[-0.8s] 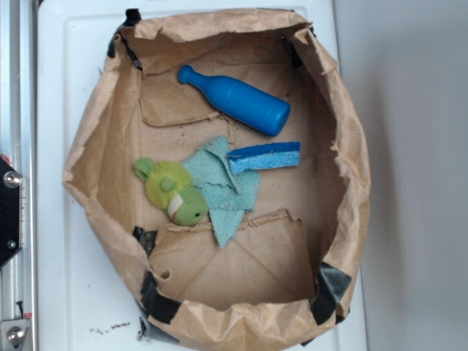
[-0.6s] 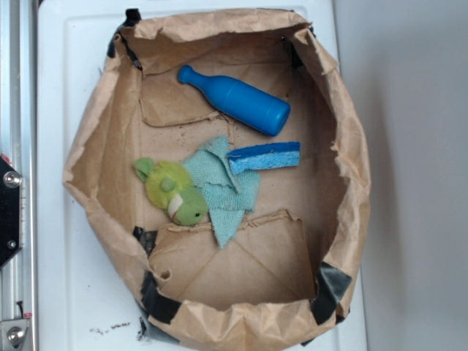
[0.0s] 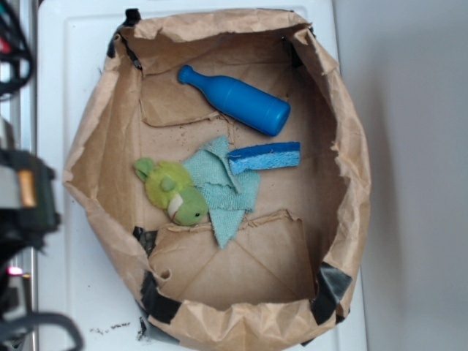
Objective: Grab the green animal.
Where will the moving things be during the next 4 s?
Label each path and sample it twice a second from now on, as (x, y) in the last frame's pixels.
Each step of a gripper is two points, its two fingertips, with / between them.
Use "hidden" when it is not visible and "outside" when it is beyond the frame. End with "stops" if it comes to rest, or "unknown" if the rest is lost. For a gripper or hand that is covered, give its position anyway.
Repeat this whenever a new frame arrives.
black robot gripper: (54, 192)/(0, 190) (200, 188)/(126, 183) (204, 186)/(135, 179) (208, 185)/(143, 174) (212, 183)/(152, 170) (207, 193)/(151, 180) (201, 192)/(153, 180) (196, 192)/(154, 180) (193, 192)/(155, 180)

